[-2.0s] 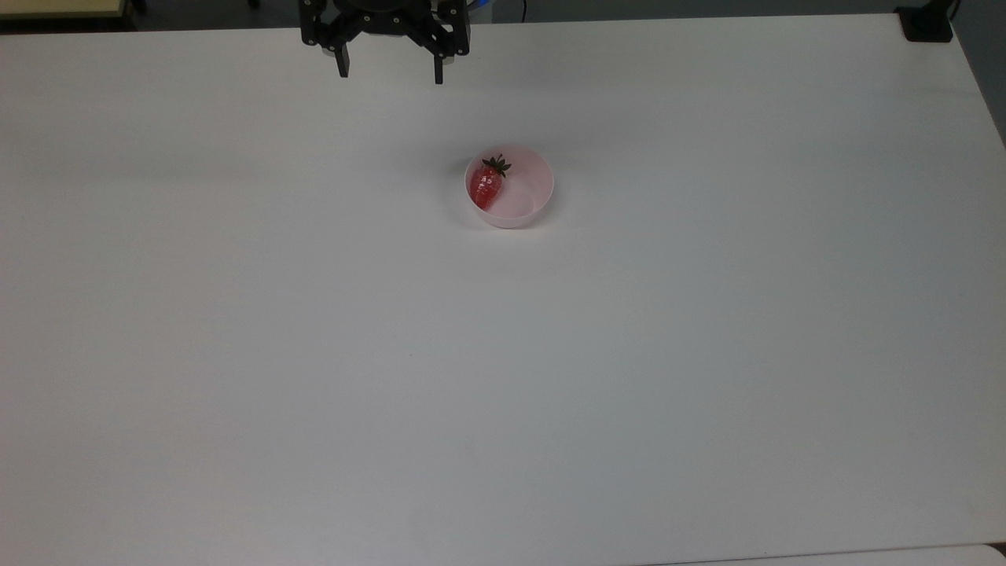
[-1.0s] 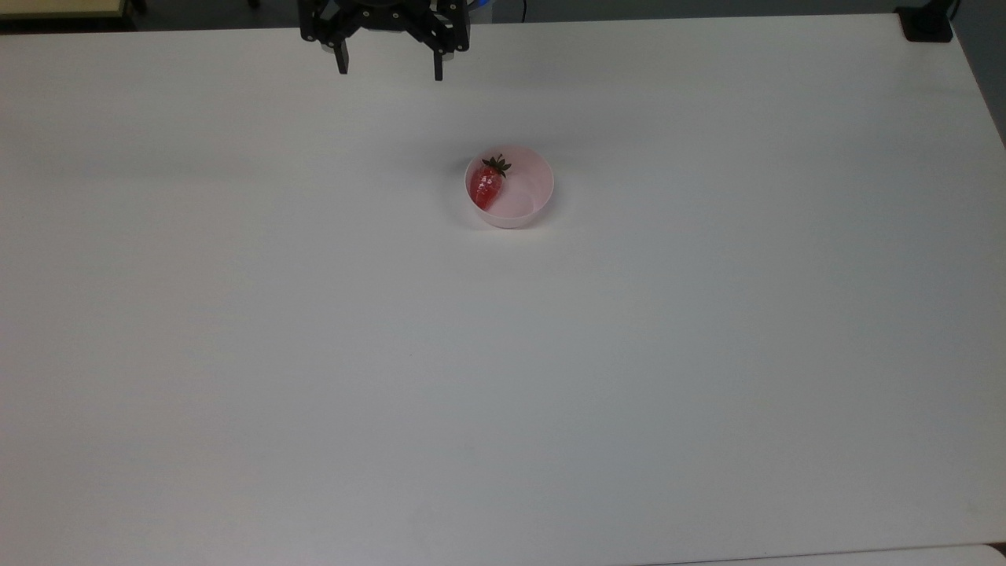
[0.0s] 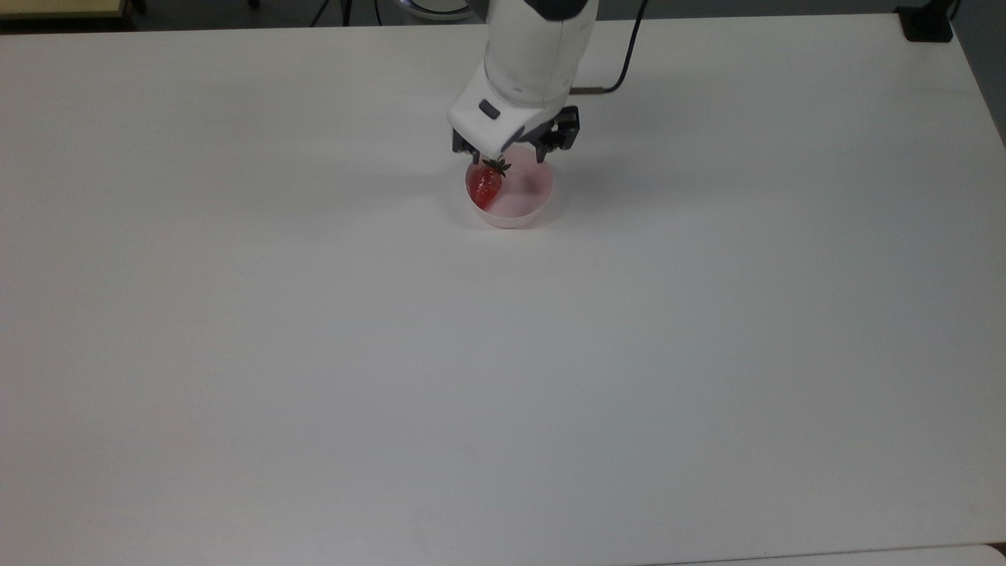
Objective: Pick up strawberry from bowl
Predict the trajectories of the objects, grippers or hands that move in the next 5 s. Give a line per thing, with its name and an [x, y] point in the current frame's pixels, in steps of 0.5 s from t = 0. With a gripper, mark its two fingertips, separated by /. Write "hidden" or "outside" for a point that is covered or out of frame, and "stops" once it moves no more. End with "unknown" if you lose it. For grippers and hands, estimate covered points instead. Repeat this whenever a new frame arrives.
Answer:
red strawberry: [489, 182] [489, 182] [492, 182] [500, 182] [513, 178] [516, 178] [516, 177] [517, 176] [514, 178] [506, 184] [495, 190]
gripper: [483, 163]/[541, 160] [487, 179]/[540, 175] [494, 196]/[546, 191] [498, 200]/[545, 194] [507, 200]/[540, 196] [502, 193]/[536, 191] [485, 180]/[541, 171] [486, 177]/[529, 169] [496, 178]/[519, 173] [499, 180]/[521, 176] [505, 177]/[519, 175]

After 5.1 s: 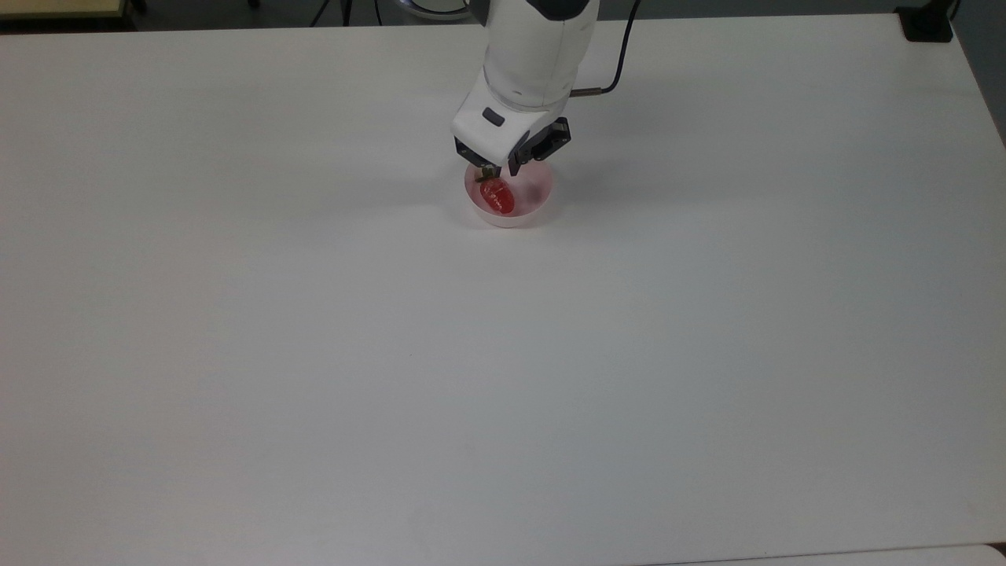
red strawberry: [494, 190] [499, 192] [518, 191] [529, 201] [529, 203] [528, 203] [525, 204] [522, 204] [526, 196] [525, 189] [521, 182]
pink translucent bowl: [508, 186] [510, 185] [529, 181] [530, 186] [527, 186] [527, 186] [527, 187] [527, 190] [528, 186] [528, 181] [522, 176]
gripper: [503, 176]/[518, 174] [487, 181]/[529, 174] [475, 192]/[520, 182] [481, 195]/[526, 185] [481, 181]/[535, 173] [500, 184]/[552, 199] [503, 195]/[548, 214] [504, 202]/[547, 220] [518, 213]/[536, 220] [515, 203]/[532, 209] [496, 182]/[553, 202]

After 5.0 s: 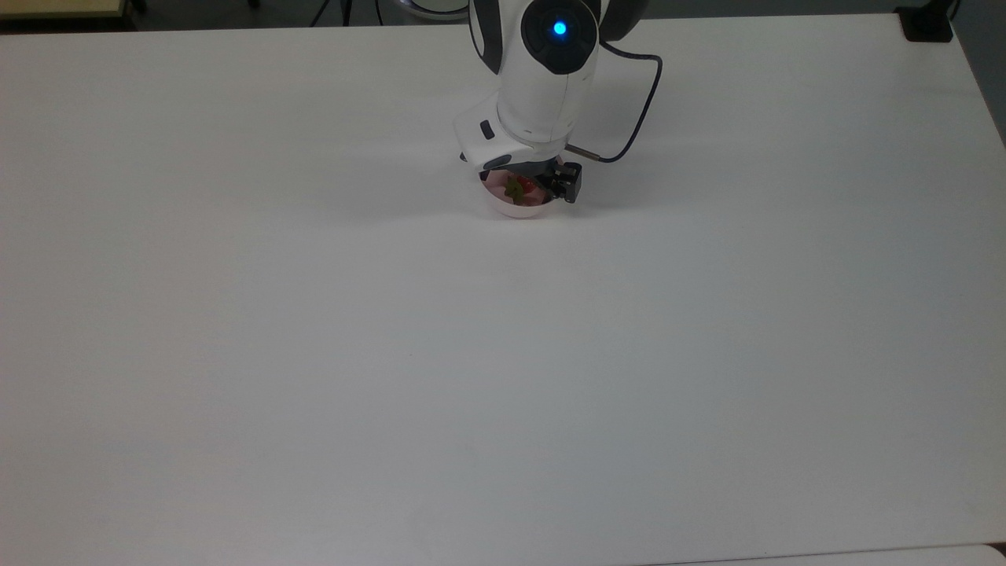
red strawberry: [520, 182] [528, 180] [531, 174] [536, 170] [538, 168] [541, 168] [541, 168] [540, 168] [538, 166] [539, 165] [541, 149]
gripper: [496, 182]/[552, 203] [503, 179]/[558, 198] [524, 185]/[546, 193] [528, 181]/[547, 188] [517, 161]/[545, 169] [495, 146]/[557, 141] [502, 164]/[563, 158] [516, 165]/[552, 161] [524, 177]/[559, 173] [530, 178]/[556, 175] [530, 156]/[558, 153]

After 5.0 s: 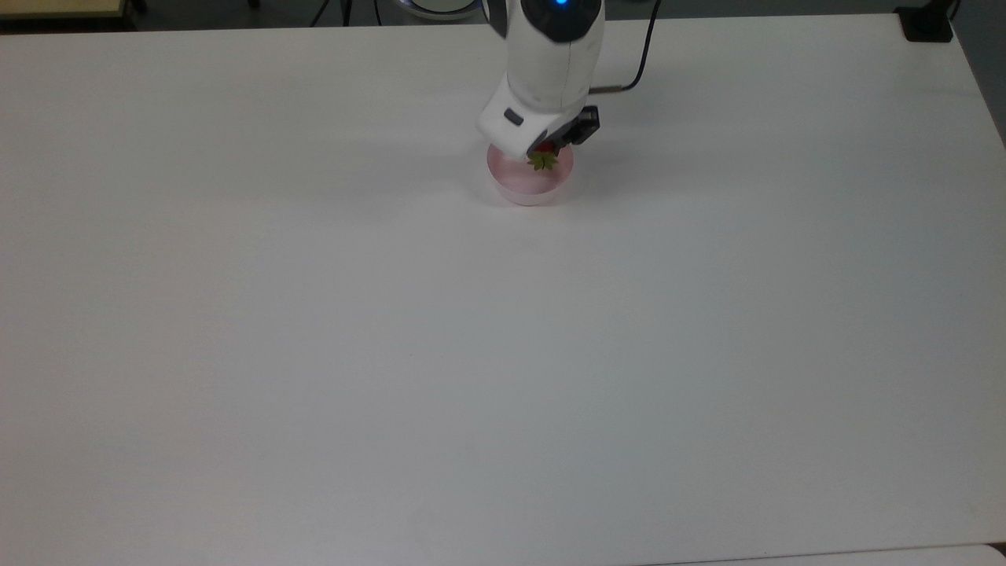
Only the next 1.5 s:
red strawberry: [544, 148] [494, 174] [394, 229] [396, 249]
gripper: [530, 158]/[558, 155] [484, 182]/[515, 180] [386, 242]/[415, 243] [360, 246]/[420, 251]

